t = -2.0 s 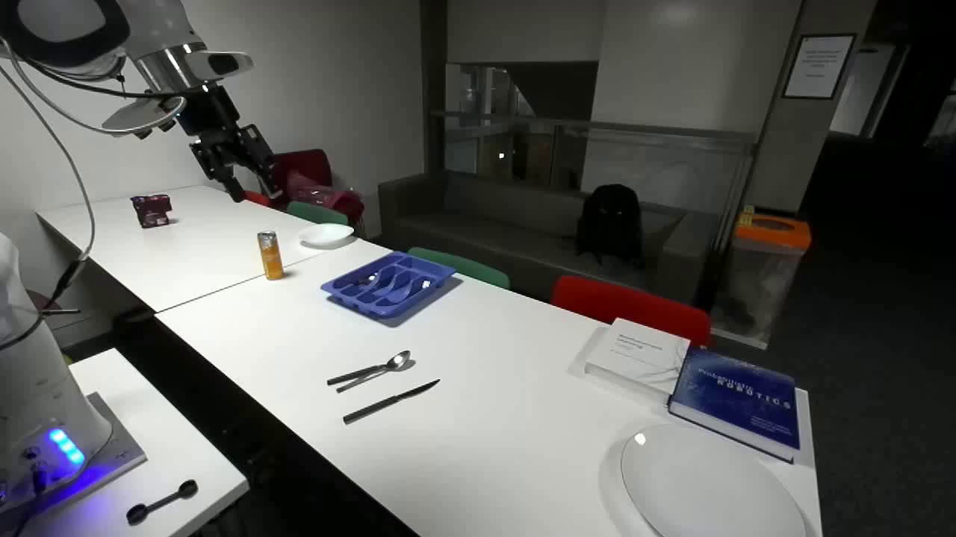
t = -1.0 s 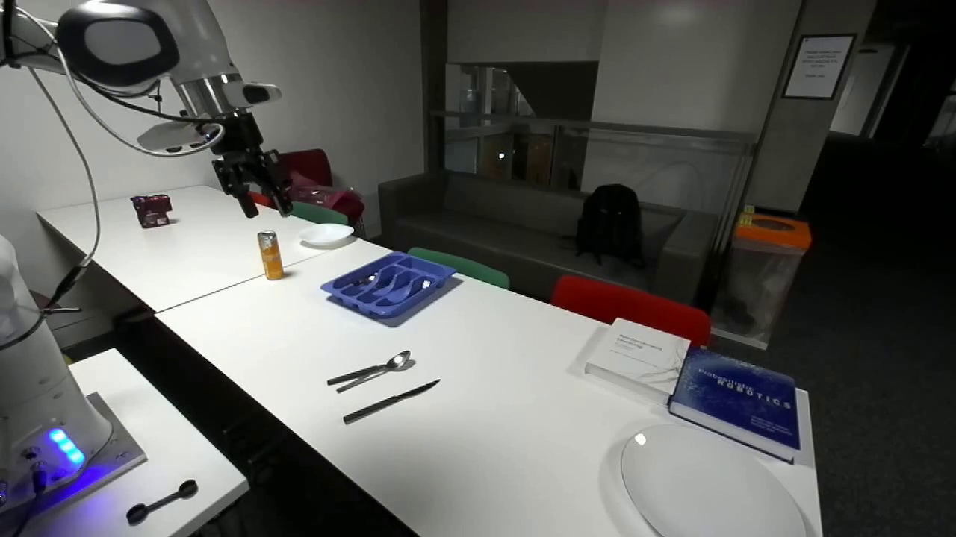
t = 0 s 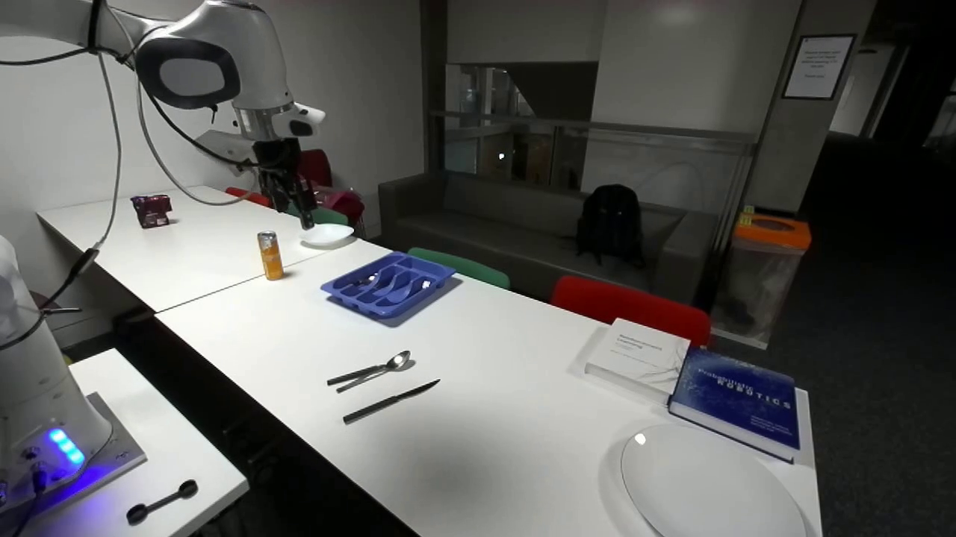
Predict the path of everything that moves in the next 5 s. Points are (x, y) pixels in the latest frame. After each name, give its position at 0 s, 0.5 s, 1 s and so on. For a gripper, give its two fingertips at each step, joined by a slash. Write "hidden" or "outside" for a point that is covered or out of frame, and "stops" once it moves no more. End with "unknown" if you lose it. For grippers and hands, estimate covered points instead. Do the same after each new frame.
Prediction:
gripper: (310, 229)/(286, 214) (349, 273)/(334, 248) (363, 320)/(352, 295) (366, 321)/(354, 296) (366, 337)/(355, 314) (368, 356)/(361, 332) (367, 362)/(362, 338) (361, 367)/(356, 342) stops

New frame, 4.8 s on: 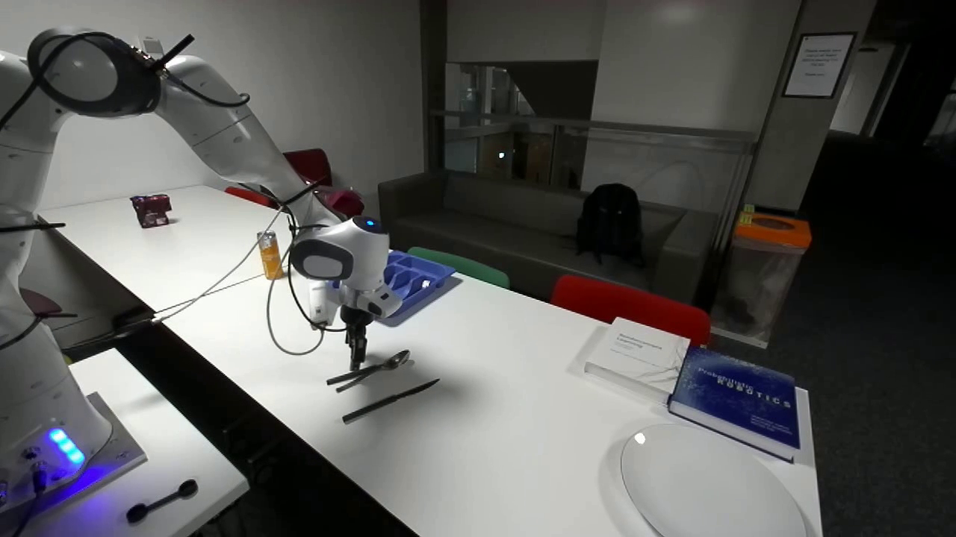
metal spoon with dark handle: (366, 370) (366, 370) (366, 370) (366, 370) (366, 370) (365, 369) (365, 366) (368, 360) (371, 357) stops
gripper: (355, 370)/(350, 345) (356, 373)/(351, 348) (356, 377)/(351, 352) (359, 376)/(352, 353) (358, 375)/(350, 352) (360, 375)/(350, 352) (358, 370)/(348, 349) (367, 364)/(362, 340) (372, 361)/(376, 333) (369, 362)/(378, 333) (368, 361)/(375, 343)

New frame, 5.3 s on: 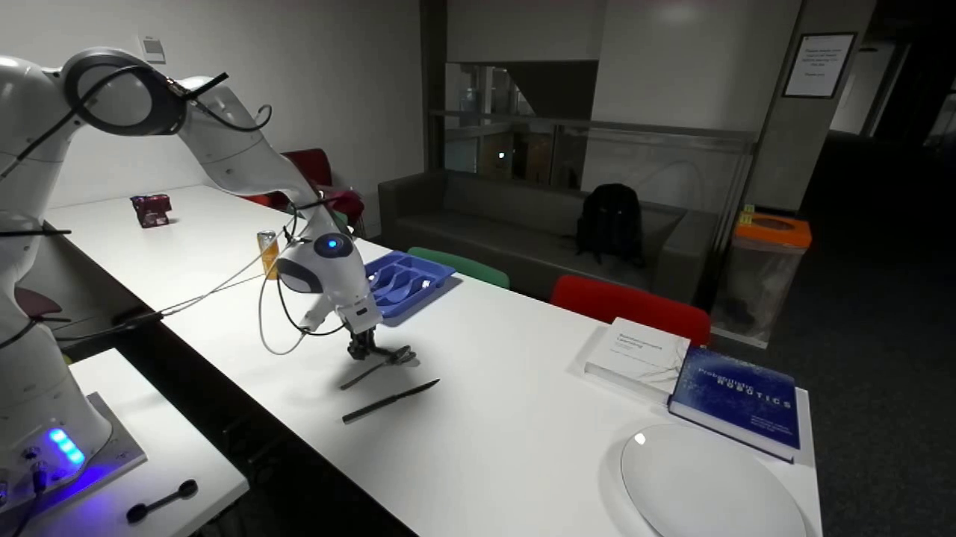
metal spoon with dark handle: (378, 352) (381, 351) (378, 336) (358, 351) (335, 370) (323, 368) (323, 341) (321, 330) (318, 328) (317, 317) (320, 291)
silver metal spoon: (376, 368) (379, 367) (362, 377) stops
gripper: (369, 356)/(372, 349) (370, 354)/(372, 349) (369, 345)/(371, 340) (346, 338)/(348, 333) (304, 392)/(306, 387) (313, 376)/(313, 373) (316, 347)/(314, 345) (308, 337)/(306, 336) (308, 338)/(306, 337) (307, 325)/(305, 324) (311, 297)/(307, 296)

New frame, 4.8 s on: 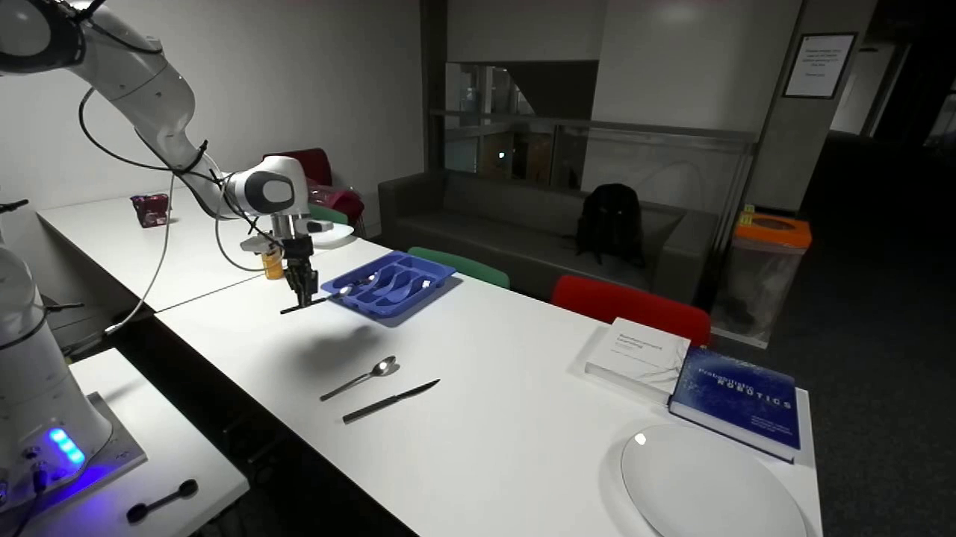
metal spoon with dark handle: (318, 301) (324, 275) (341, 261) (353, 260) (362, 263) (370, 264) (381, 268) (382, 273) stops
gripper: (309, 309)/(306, 308) (317, 281)/(314, 280) (336, 268)/(332, 267) (348, 268)/(345, 267) (357, 268)/(353, 267) (366, 269)/(361, 269) (381, 274)/(377, 273) (381, 280)/(376, 279) stops

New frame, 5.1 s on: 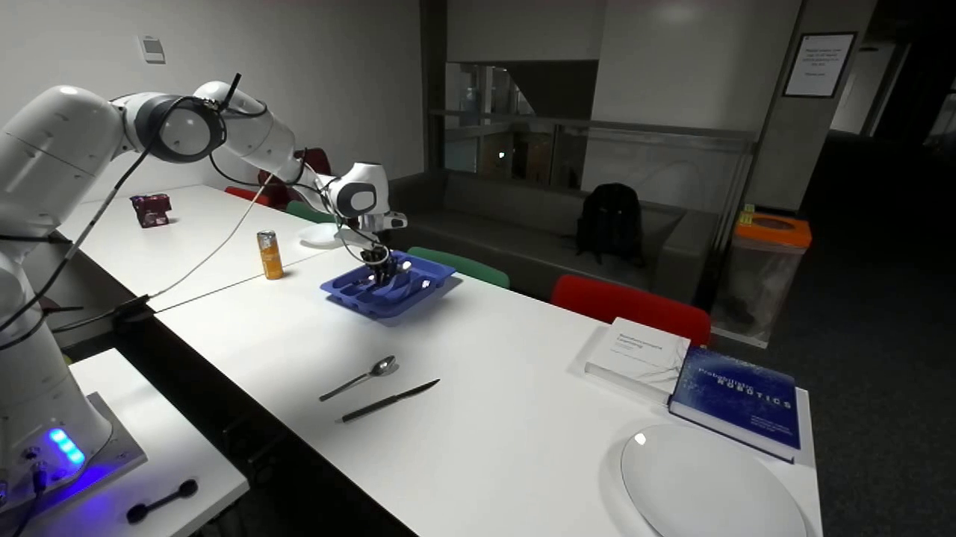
gripper: (384, 286)/(380, 285) (382, 291)/(378, 290) (382, 294)/(378, 293) (391, 295)/(375, 290) (392, 274)/(371, 270) (390, 261)/(374, 254) (394, 292)/(383, 279) (375, 317)/(365, 302) (363, 329)/(353, 315) (361, 331)/(350, 319) (357, 332)/(345, 324)

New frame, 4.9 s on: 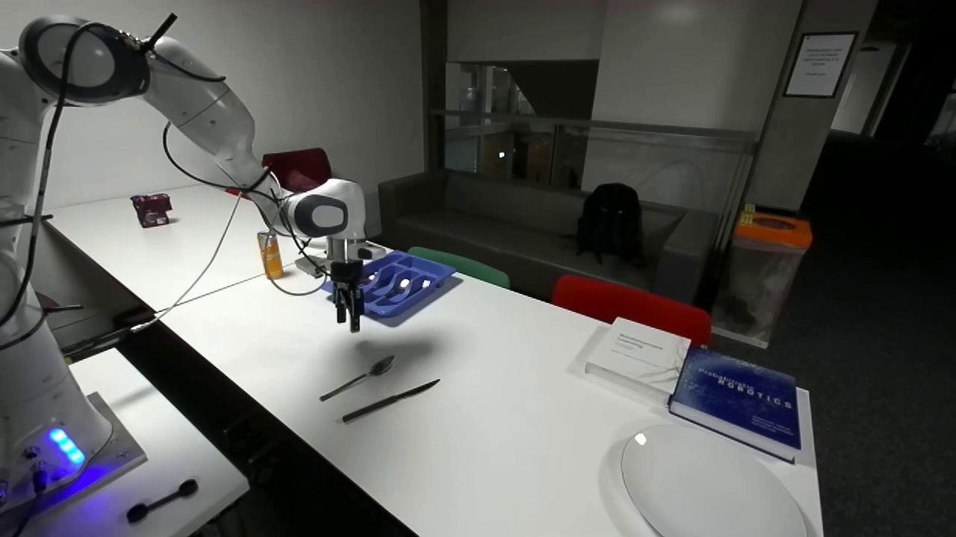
gripper: (356, 333)/(343, 324) (372, 333)/(359, 320) (374, 347)/(359, 330) (374, 355)/(360, 335) (377, 371)/(364, 351) (375, 379)/(363, 359) (371, 386)/(359, 365) (368, 388)/(357, 367) (365, 391)/(354, 370) stops

